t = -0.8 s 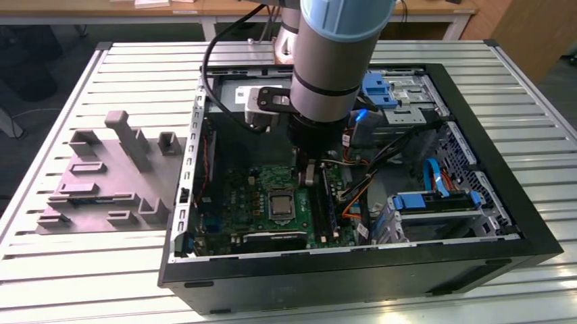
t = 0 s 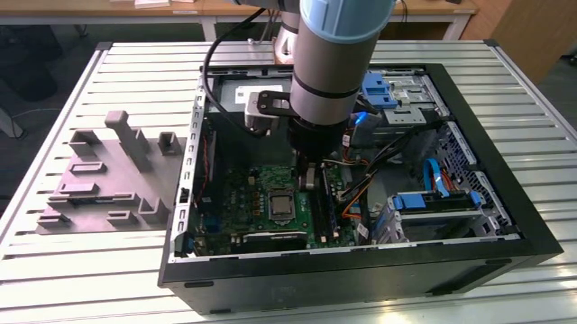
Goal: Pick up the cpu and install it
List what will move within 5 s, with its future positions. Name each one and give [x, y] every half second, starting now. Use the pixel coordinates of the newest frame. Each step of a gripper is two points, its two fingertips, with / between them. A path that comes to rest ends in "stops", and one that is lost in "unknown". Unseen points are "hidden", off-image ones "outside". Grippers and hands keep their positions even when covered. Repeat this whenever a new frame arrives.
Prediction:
gripper: [306, 190]/[306, 190] [306, 193]/[306, 193] [306, 195]/[306, 196] [306, 197]/[306, 197] [306, 199]/[306, 199] [306, 203]/[306, 204] [306, 208]/[306, 208] [306, 211]/[306, 212] stops

